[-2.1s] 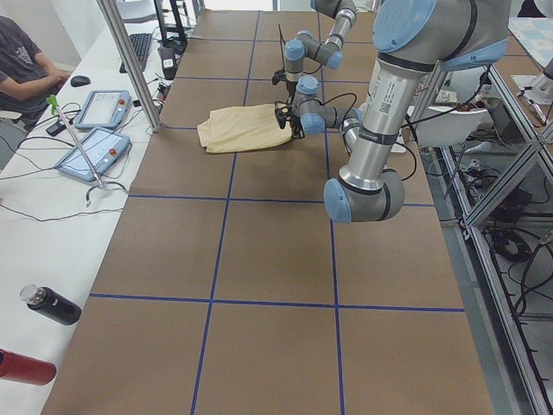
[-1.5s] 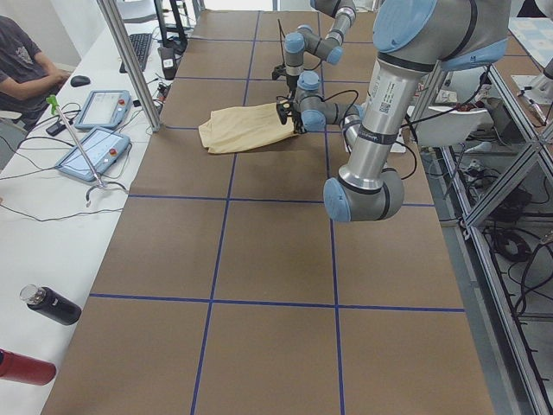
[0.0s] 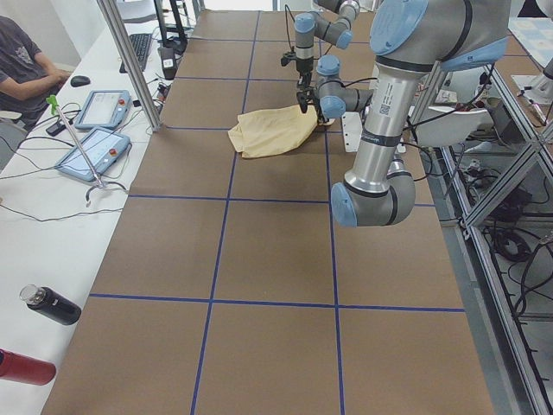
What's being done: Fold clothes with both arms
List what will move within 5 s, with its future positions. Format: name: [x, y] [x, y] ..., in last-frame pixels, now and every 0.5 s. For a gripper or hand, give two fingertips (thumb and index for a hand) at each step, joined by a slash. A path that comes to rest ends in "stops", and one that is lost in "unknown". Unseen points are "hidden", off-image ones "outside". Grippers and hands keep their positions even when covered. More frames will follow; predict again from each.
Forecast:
pale yellow garment: [274, 131] [265, 133] [256, 136] [251, 137] [248, 137] stops
robot's left gripper: [319, 122]/[319, 122] [290, 119]/[290, 119] [248, 132]/[248, 131] [236, 142]/[236, 142] [233, 141]/[233, 141] [230, 140]/[230, 140] [222, 144]/[220, 135] [213, 147]/[210, 130] [200, 155]/[201, 137] [197, 158]/[198, 139] [197, 158]/[198, 140]
robot's right gripper: [305, 97]/[305, 97] [279, 93]/[279, 93] [255, 103]/[255, 103] [241, 109]/[241, 109] [235, 109]/[235, 109] [233, 110]/[234, 109] [225, 105]/[232, 101] [230, 108]/[240, 102] [259, 127]/[263, 118] [277, 136]/[273, 125] [277, 136]/[271, 126]

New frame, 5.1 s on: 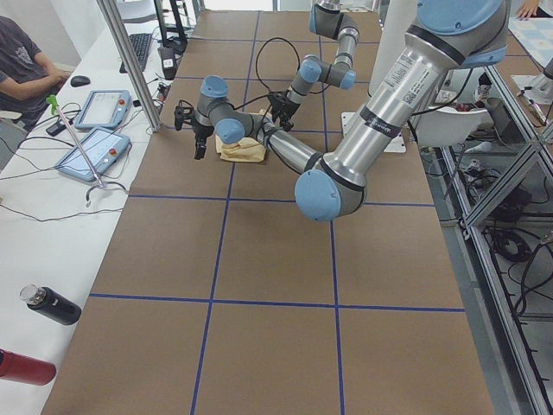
robot's right gripper: [276, 136]/[271, 126] [275, 137]/[270, 127] [276, 141]/[271, 131] [275, 142]/[270, 133] [273, 140]/[271, 137] [271, 137]/[271, 137] [253, 123]/[253, 123] [233, 107]/[233, 107] [226, 106]/[226, 105] [224, 110]/[223, 101] [224, 99]/[224, 86]

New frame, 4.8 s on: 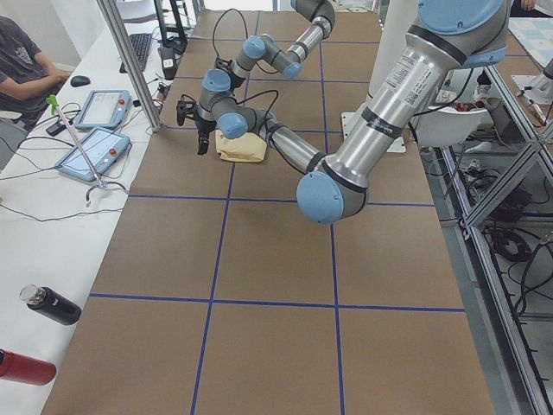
robot's left gripper: [200, 154]/[201, 135] [194, 156]/[200, 136] [186, 184]/[198, 165] [178, 214]/[192, 194] [165, 248]/[186, 227] [176, 285]/[196, 261] [192, 299]/[209, 273] [210, 298]/[224, 271] [221, 309]/[234, 280] [226, 300]/[235, 271] [224, 298]/[233, 268]
robot's right gripper: [222, 107]/[222, 93] [231, 78]/[232, 67] [239, 45]/[240, 36] [258, 19]/[257, 11] [264, 5]/outside [269, 5]/outside [272, 7]/outside [273, 7]/[273, 0] [273, 8]/[274, 0] [273, 8]/[274, 2] [271, 12]/[272, 5]

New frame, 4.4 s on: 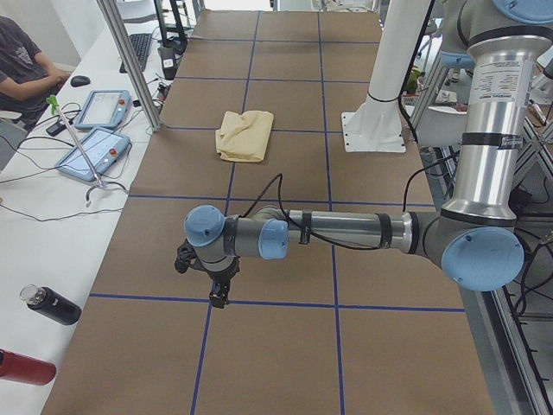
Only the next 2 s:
human hand on the left: [62, 73]/[69, 77] [62, 73]/[69, 77] [62, 73]/[69, 77] [57, 68]/[65, 72] [41, 51]/[51, 56]

